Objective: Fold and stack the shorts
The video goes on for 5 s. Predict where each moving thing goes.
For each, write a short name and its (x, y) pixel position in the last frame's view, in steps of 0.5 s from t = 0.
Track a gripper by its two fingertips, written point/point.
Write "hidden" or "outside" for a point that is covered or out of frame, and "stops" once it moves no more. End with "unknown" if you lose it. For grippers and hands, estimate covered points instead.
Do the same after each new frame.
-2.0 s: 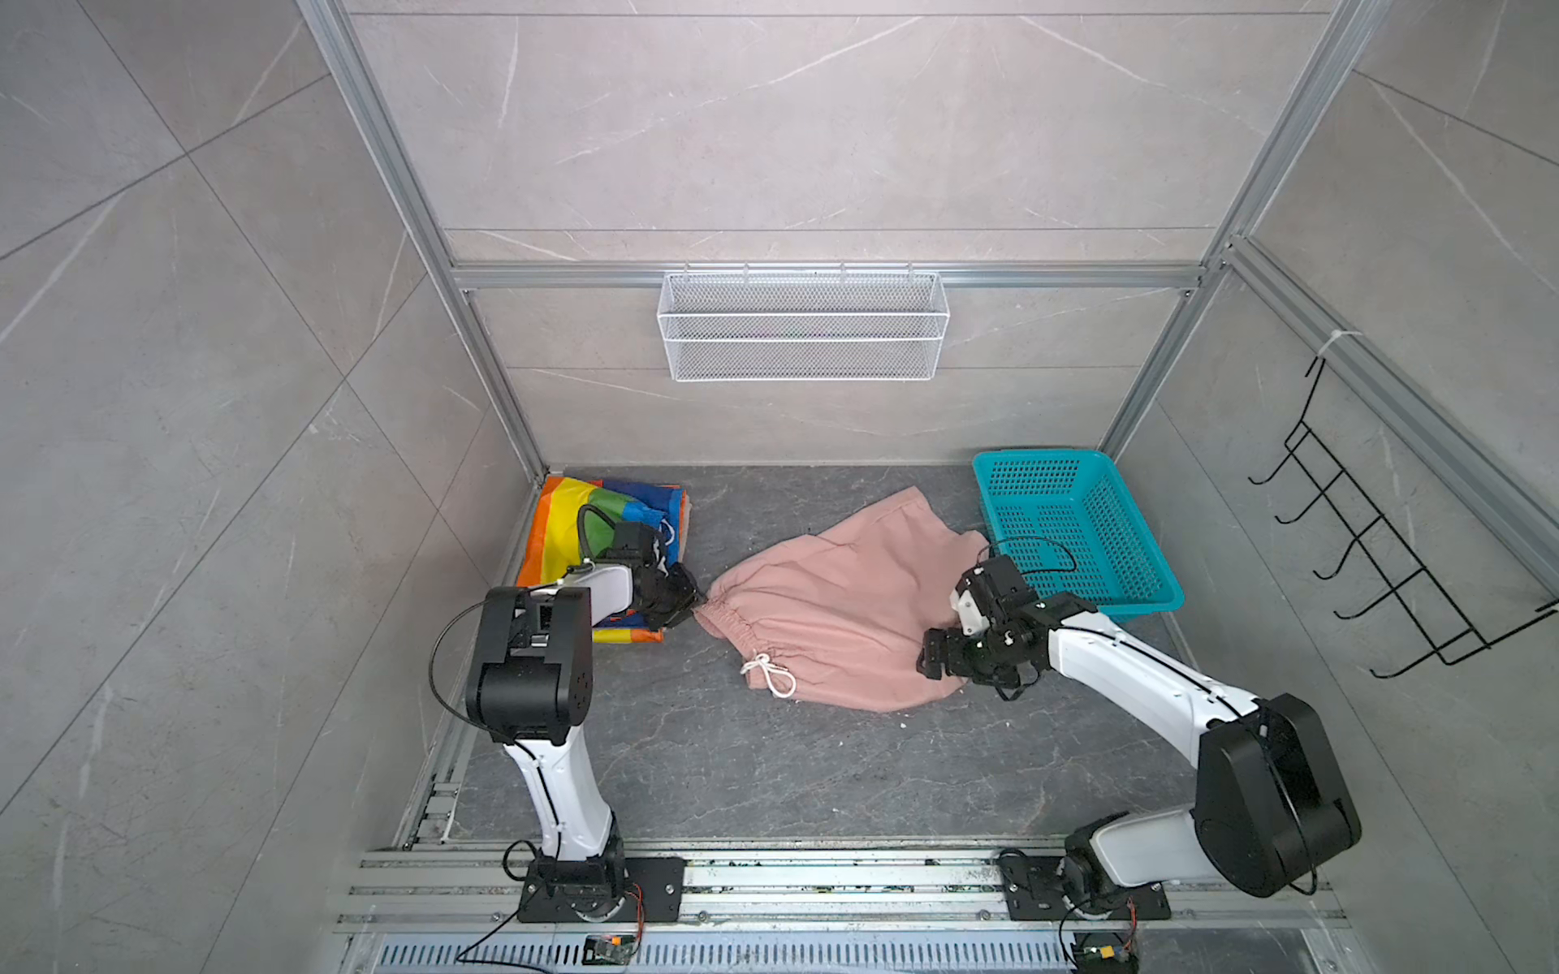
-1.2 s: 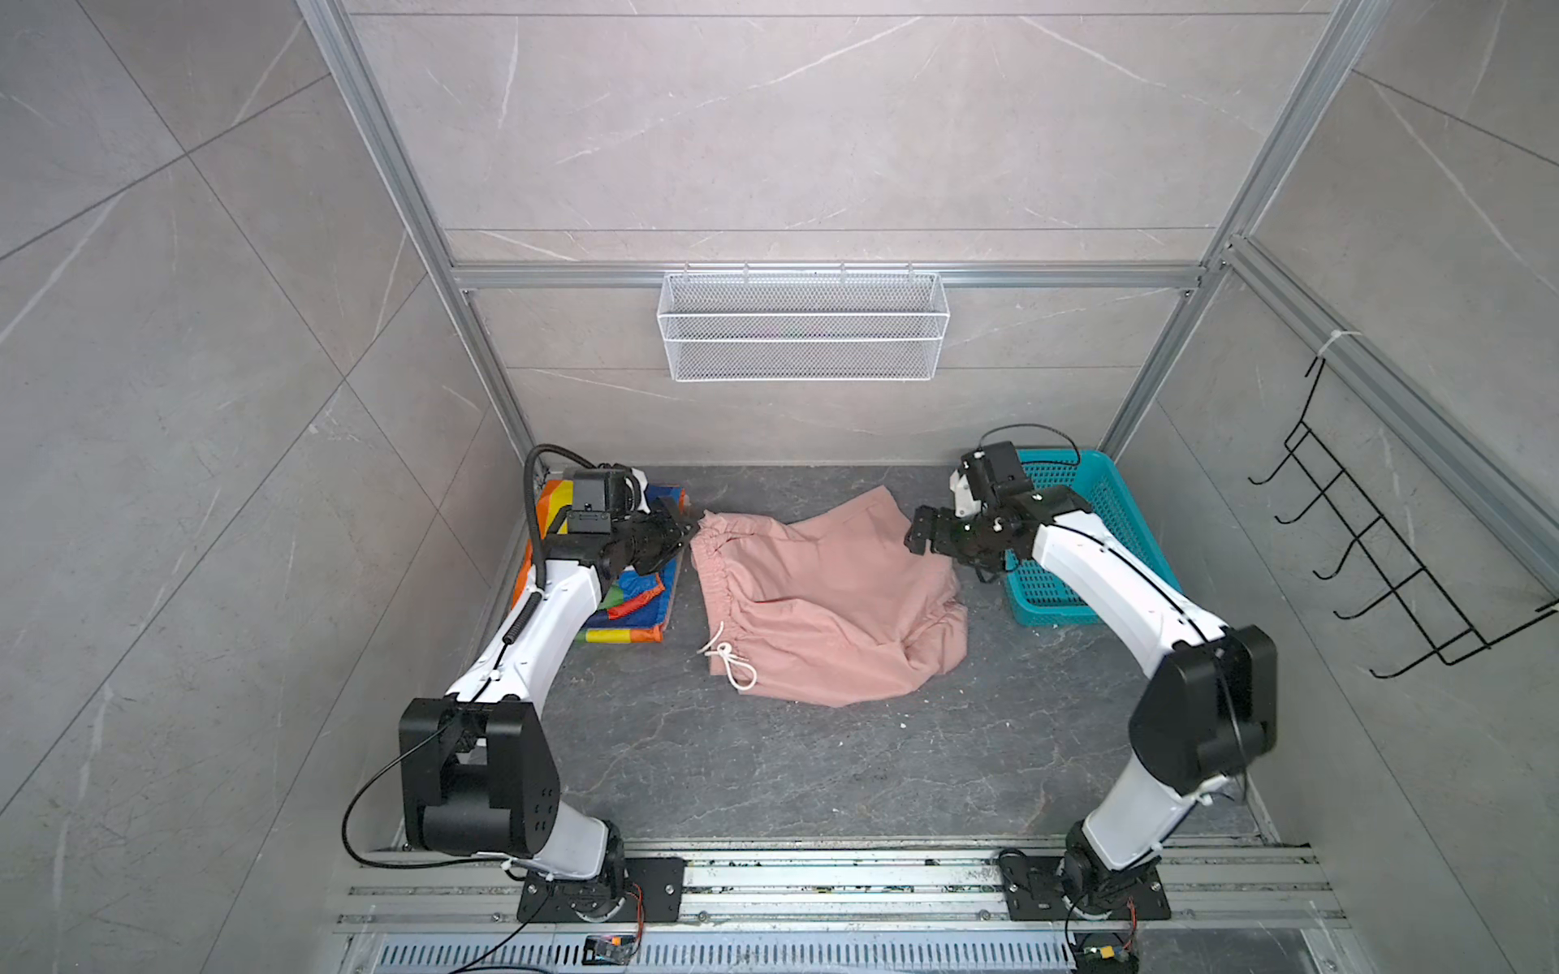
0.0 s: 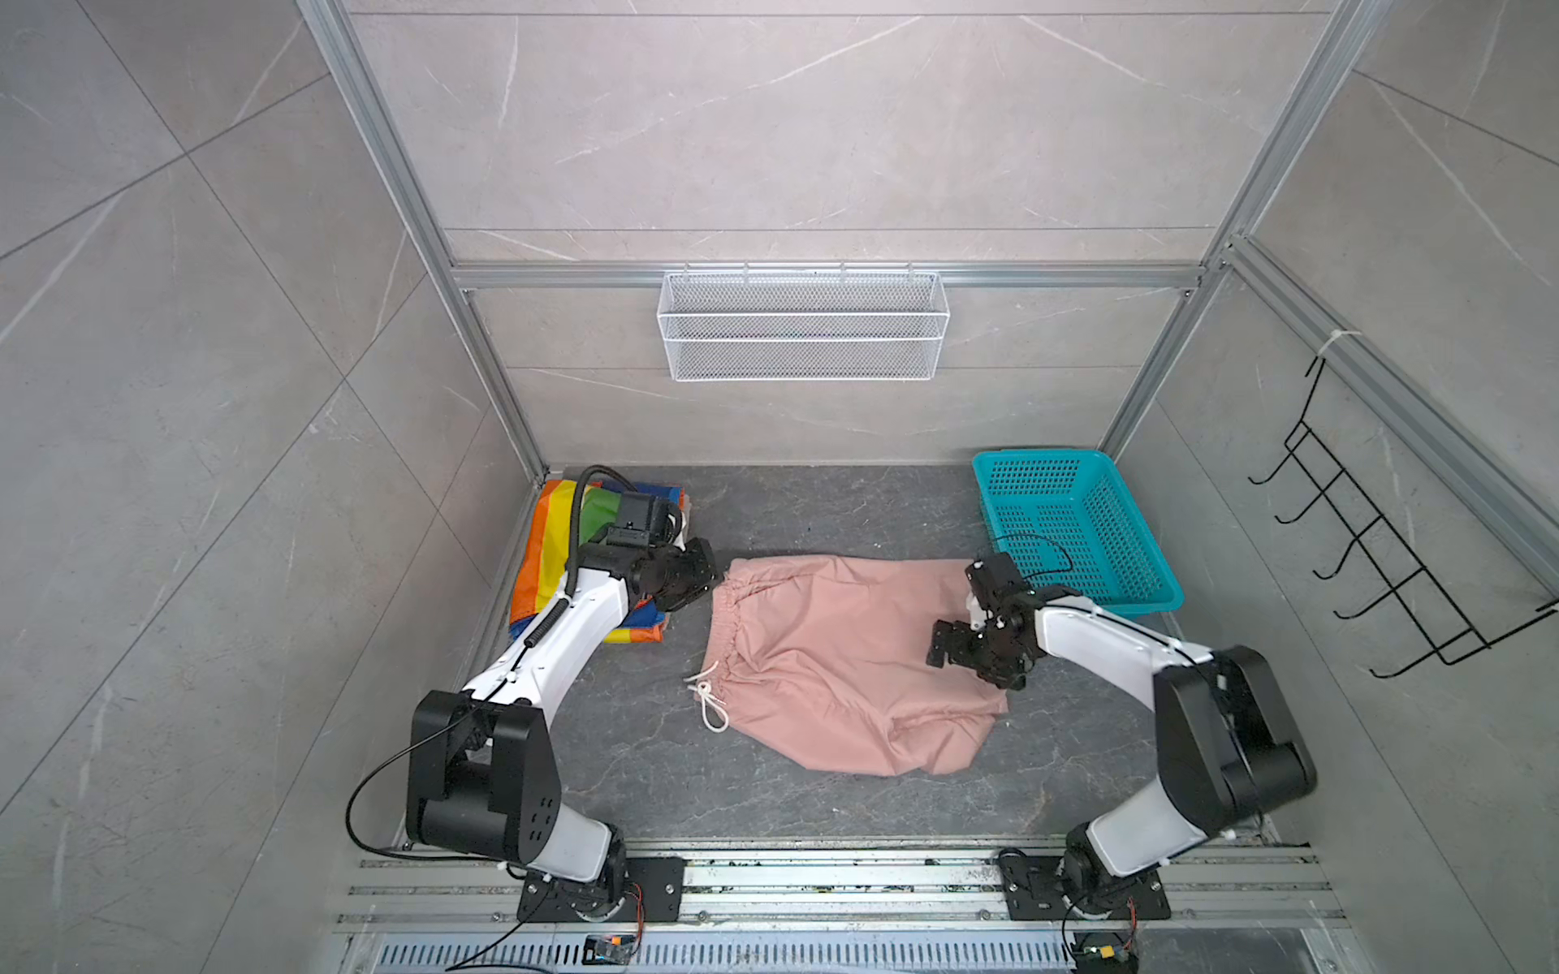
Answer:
pink shorts: (855, 655) (853, 674) (853, 674) (851, 674) (846, 662) (821, 541) (889, 438) (857, 550) (847, 613) (847, 604) (846, 642)
robot's left gripper: (719, 577)/(720, 577) (715, 582)/(716, 581) (709, 587)/(709, 586) (708, 587)/(709, 586) (699, 584)/(700, 583) (643, 472)/(644, 471) (576, 421)/(577, 421) (628, 421)/(629, 420) (680, 537)/(681, 537) (674, 492)/(674, 491) (675, 550)/(676, 549)
robot's right gripper: (928, 659)/(984, 676) (924, 560)/(976, 577) (938, 570)/(979, 582) (943, 583)/(969, 591) (955, 585)/(957, 585) (991, 402)/(994, 402) (1164, 339)/(1167, 340) (1079, 326)/(1082, 327) (965, 449)/(967, 449) (980, 438)/(982, 439) (989, 610)/(992, 611)

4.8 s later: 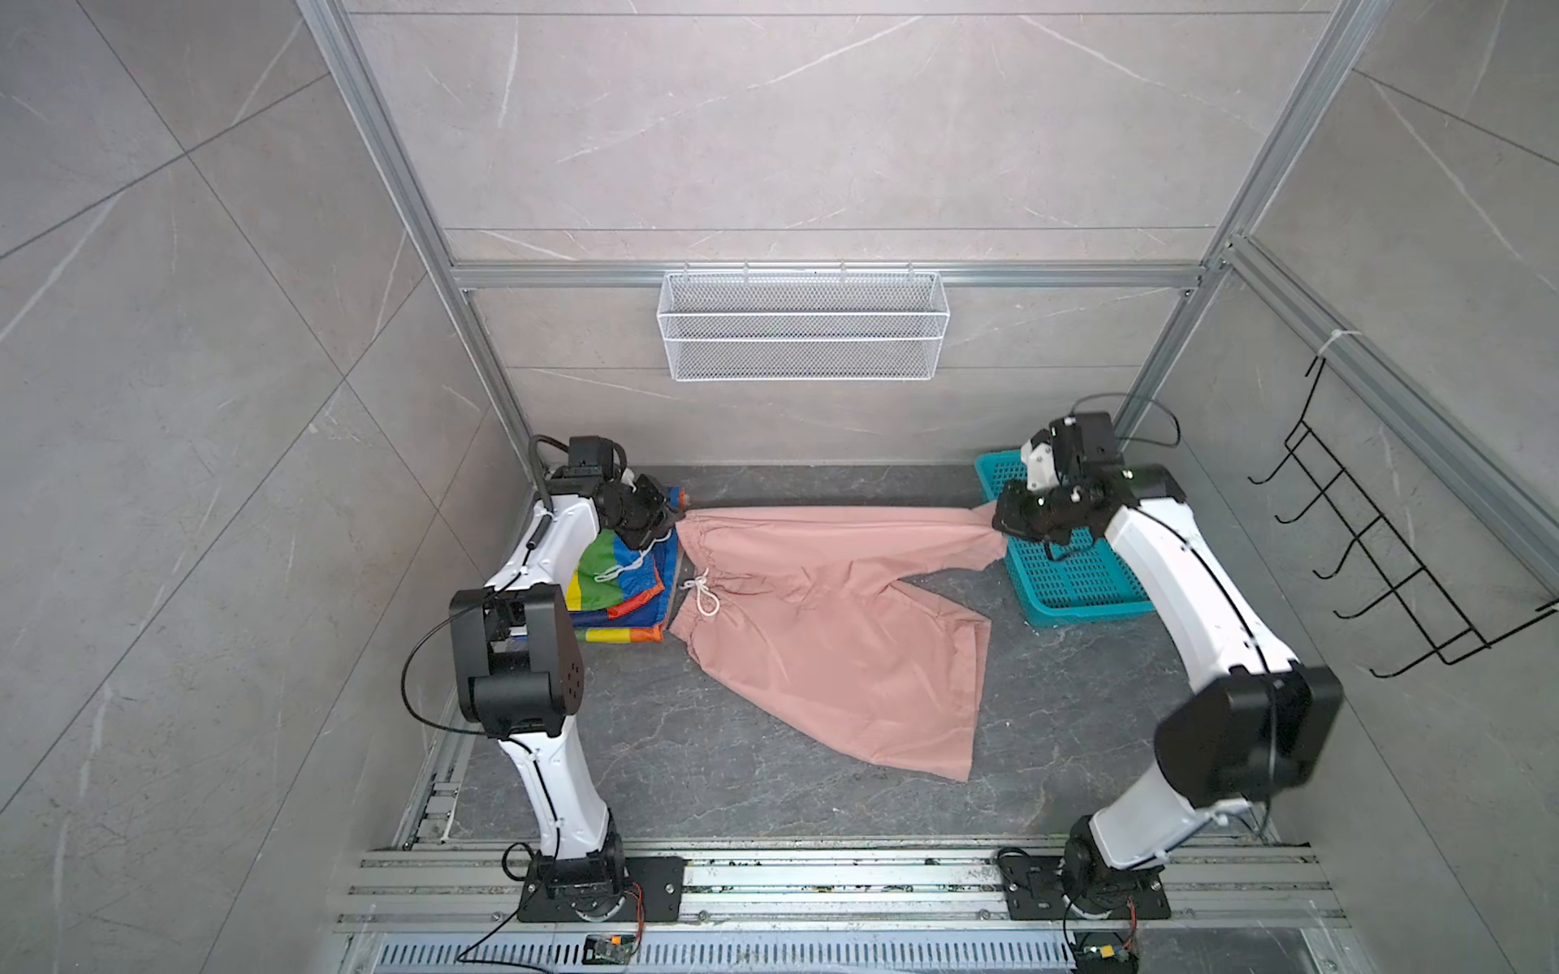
pink shorts: (843, 623) (851, 670) (845, 674) (845, 669) (845, 665) (845, 665) (845, 665) (845, 662) (848, 650) (844, 640) (834, 635)
robot's left gripper: (679, 516)/(679, 515) (653, 603)/(662, 591) (652, 618)/(682, 570) (706, 656)/(731, 606) (695, 660)/(719, 610) (697, 660)/(719, 610) (702, 648)/(720, 597) (702, 644)/(721, 593) (703, 645)/(720, 595) (702, 633)/(713, 581) (692, 638)/(703, 586)
robot's right gripper: (996, 523)/(998, 523) (976, 725)/(979, 726) (961, 687)/(964, 688) (962, 608)/(964, 608) (953, 693)/(994, 702) (951, 678)/(974, 687) (962, 551)/(964, 551) (956, 686)/(994, 702) (947, 672)/(949, 674) (956, 565)/(958, 566) (970, 700)/(972, 701)

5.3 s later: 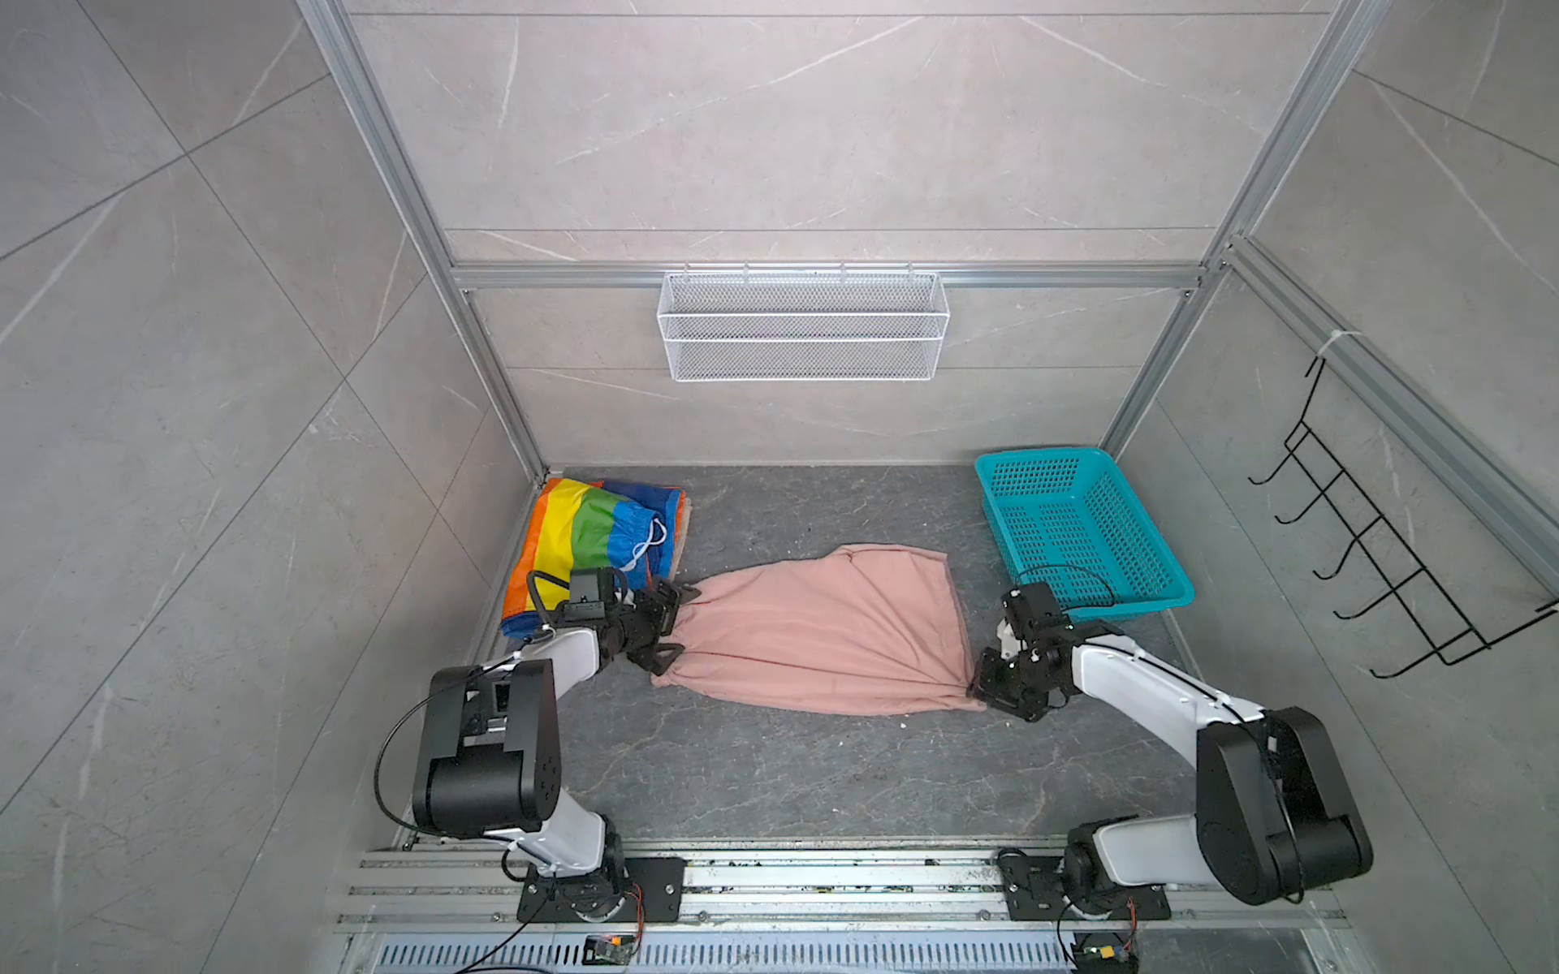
pink shorts: (831, 633) (828, 633) (828, 634) (828, 636) (829, 636) (835, 640) (855, 647) (862, 650) (865, 648) (861, 647) (843, 628)
robot's left gripper: (682, 645)/(697, 593) (732, 620)/(761, 578) (722, 677)/(749, 632) (712, 680)/(743, 636) (712, 662)/(752, 625) (728, 688)/(771, 653) (717, 658)/(773, 637) (671, 700)/(727, 680) (706, 671)/(730, 663) (710, 668)/(713, 667) (702, 615)/(705, 614)
robot's right gripper: (967, 692)/(992, 703) (900, 565)/(945, 591) (881, 551)/(922, 575) (894, 542)/(940, 562) (868, 591)/(917, 606) (910, 656)/(959, 681) (933, 638)/(988, 656) (924, 644)/(978, 659) (920, 651)/(974, 666) (917, 655)/(971, 670) (891, 665)/(945, 677)

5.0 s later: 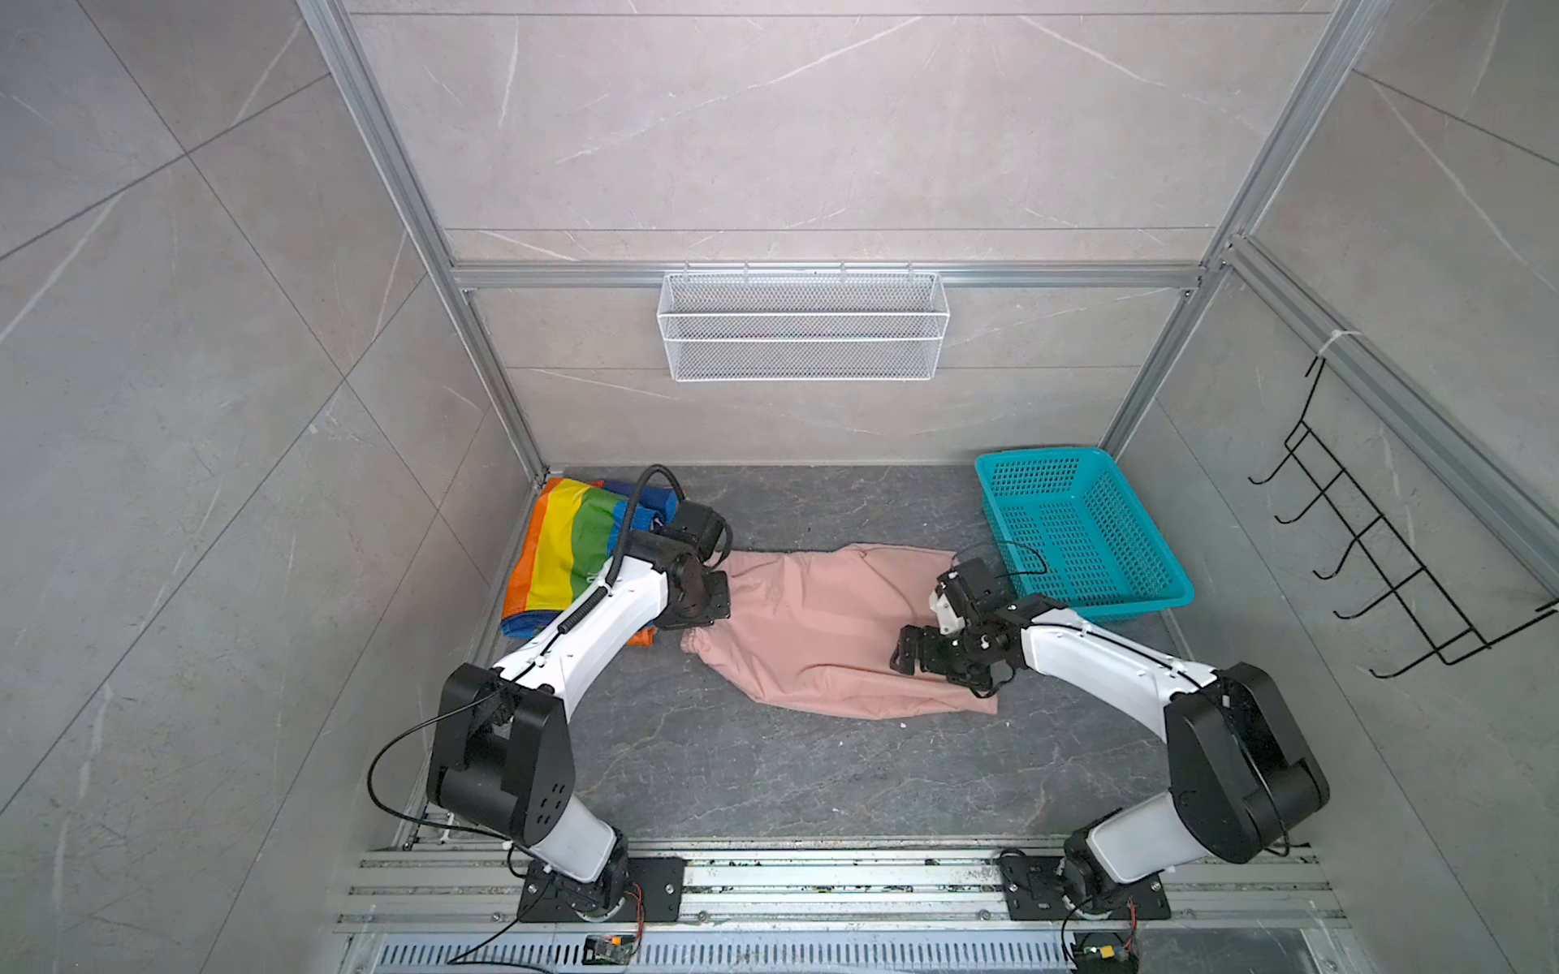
pink shorts: (843, 628) (831, 626) (820, 623) (809, 621) (787, 600) (799, 601) (811, 604) stops
robot's left gripper: (702, 615)/(705, 614) (699, 619)/(702, 619) (684, 632)/(687, 631) (669, 611)/(673, 610) (654, 570)/(658, 569) (736, 550)/(740, 550) (796, 563)/(805, 562) (804, 563)/(848, 552) (766, 598)/(803, 561) (771, 674)/(806, 635) (773, 614)/(813, 583)
robot's right gripper: (891, 665)/(945, 677) (821, 621)/(872, 634) (783, 708)/(836, 714) (802, 672)/(856, 679) (835, 640)/(889, 651) (827, 643)/(879, 654) (811, 641)/(861, 652) (833, 651)/(883, 663) (832, 568)/(877, 591) (810, 591)/(854, 611) (809, 544)/(852, 564)

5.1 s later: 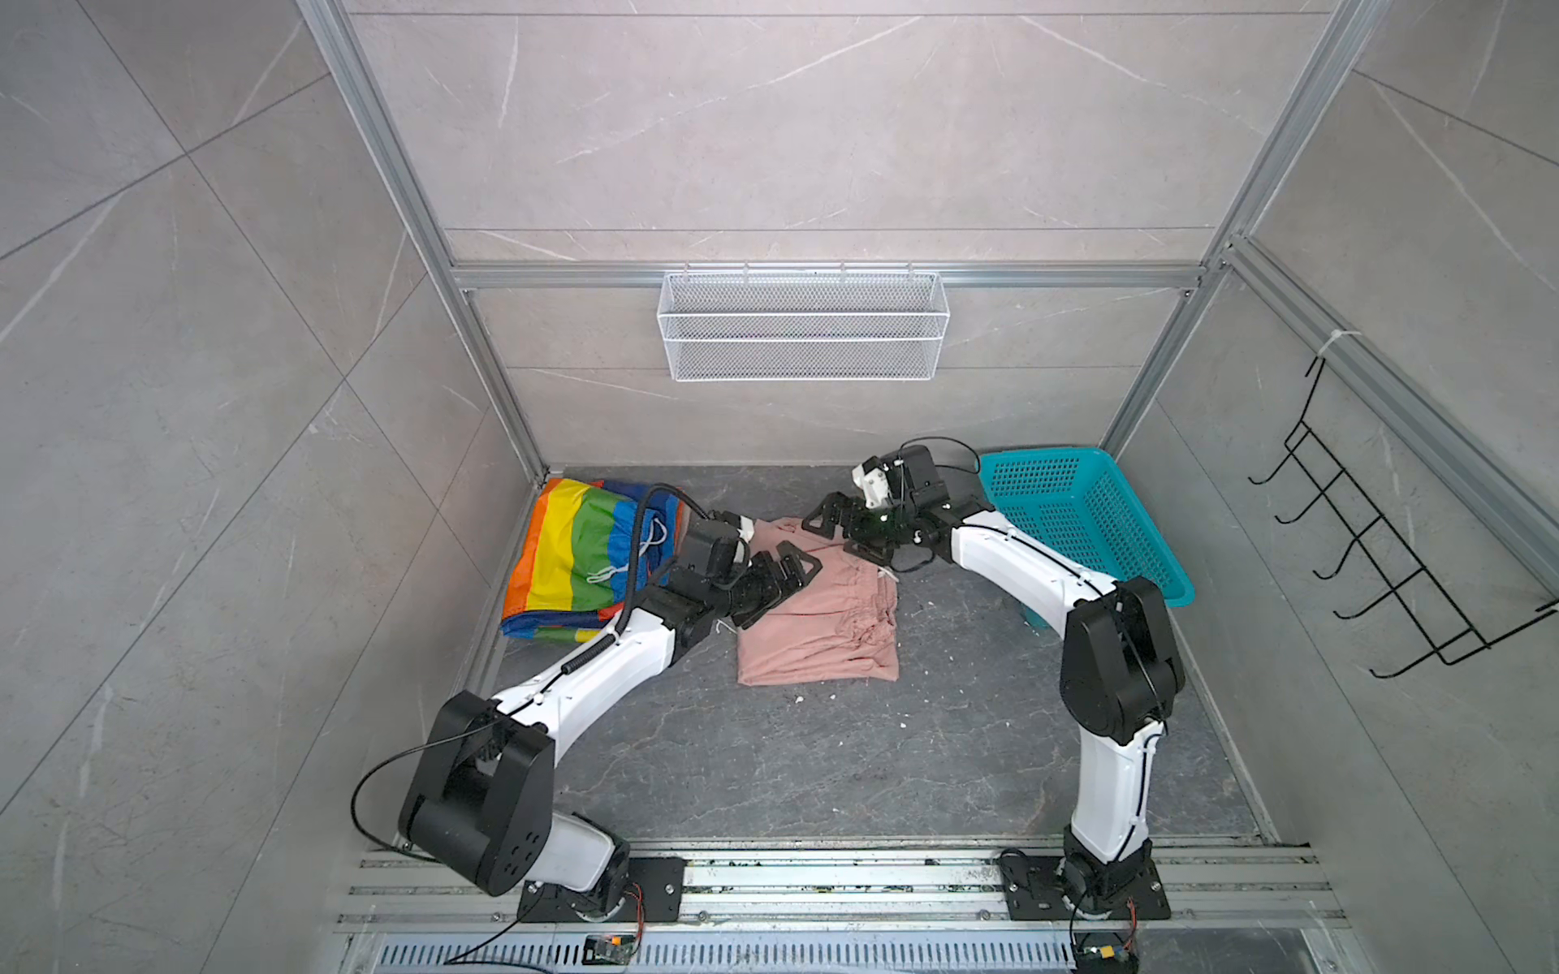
pink shorts: (818, 604) (818, 604) (818, 604) (818, 604) (818, 604) (777, 593) (726, 580) (665, 567) (646, 550) (626, 538) (615, 536)
robot's left gripper: (780, 597)/(820, 567) (776, 661)/(816, 632) (742, 588)/(796, 576) (734, 605)/(783, 594) (753, 610)/(766, 607) (740, 602)/(740, 602) (677, 538)/(677, 538) (632, 504)/(633, 504) (613, 480)/(614, 480) (565, 502)/(566, 502) (546, 511)/(547, 511)
robot's right gripper: (803, 526)/(843, 547) (800, 547)/(837, 569) (824, 523)/(865, 541) (859, 607)/(904, 622) (864, 613)/(908, 628) (865, 614)/(910, 631) (828, 612)/(872, 626) (786, 615)/(830, 624) stops

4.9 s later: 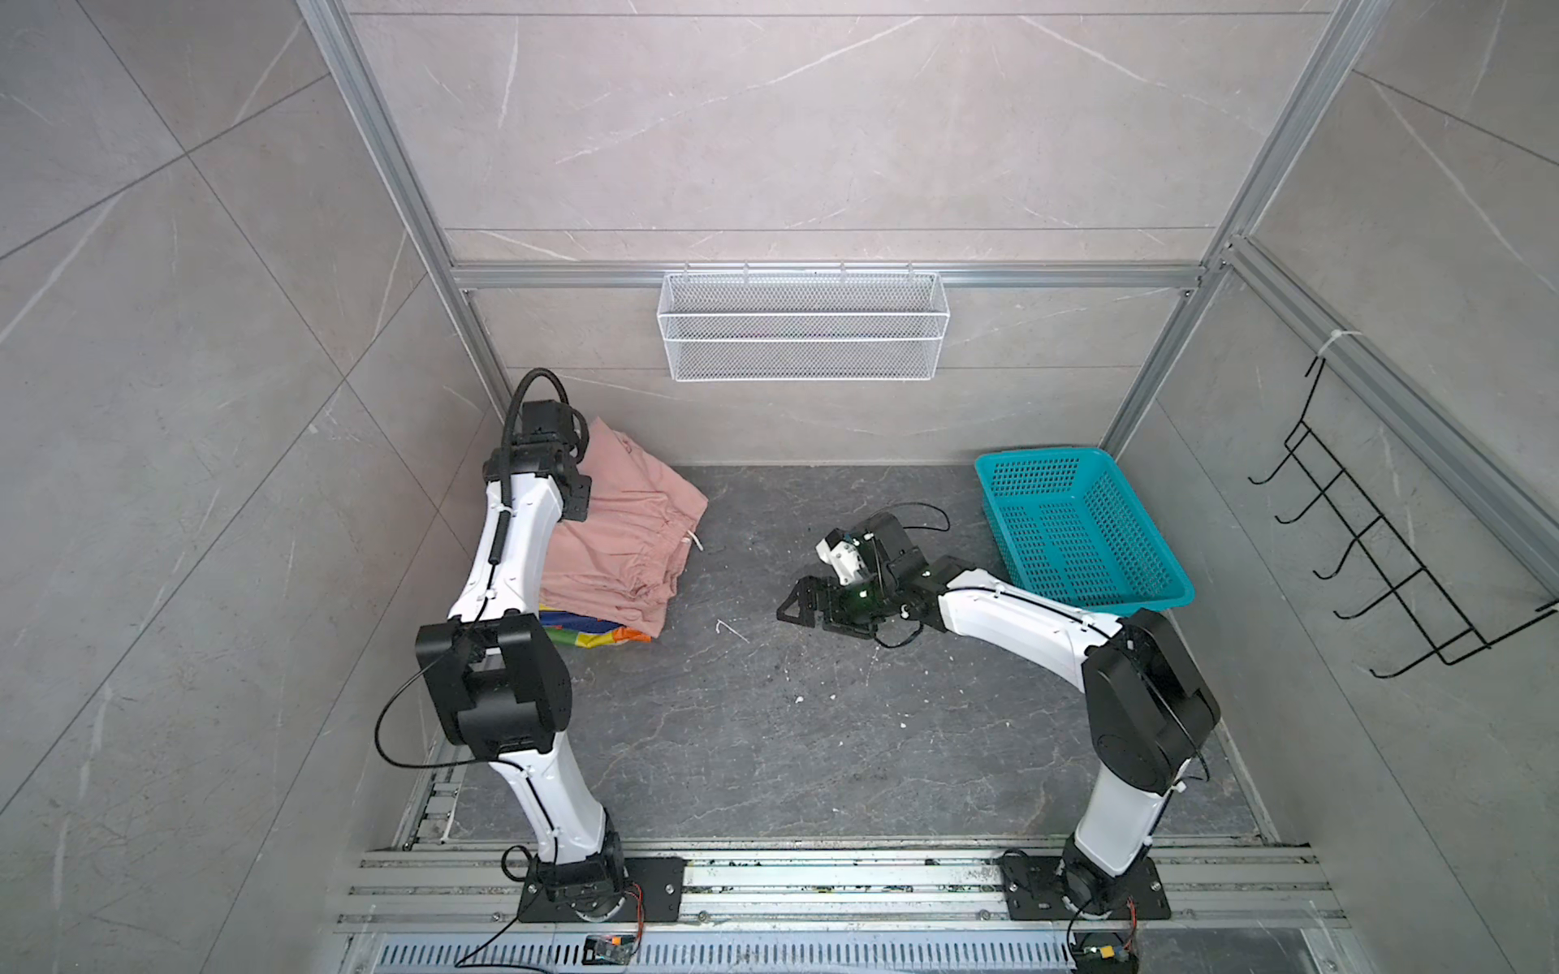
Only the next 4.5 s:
teal plastic basket: (1081, 531) (1081, 531) (1081, 531) (1081, 531) (1081, 531) (1081, 531) (1081, 531) (1038, 537) (930, 552) (874, 560)
robot's left gripper: (546, 505)/(547, 505) (536, 537)/(536, 537) (510, 547)/(567, 538) (550, 558)/(601, 526) (567, 570)/(608, 532) (510, 550)/(569, 520) (555, 609)/(604, 576) (590, 600)/(640, 575) (590, 599)/(640, 574) (569, 613)/(624, 584)
robot's right gripper: (778, 616)/(822, 626) (773, 624)/(818, 634) (780, 631)/(827, 639) (796, 618)/(843, 623) (843, 610)/(892, 618) (984, 559)/(1052, 574) (1003, 556)/(1067, 573) (939, 545)/(991, 559) (786, 558)/(833, 561) (830, 525)/(887, 527)

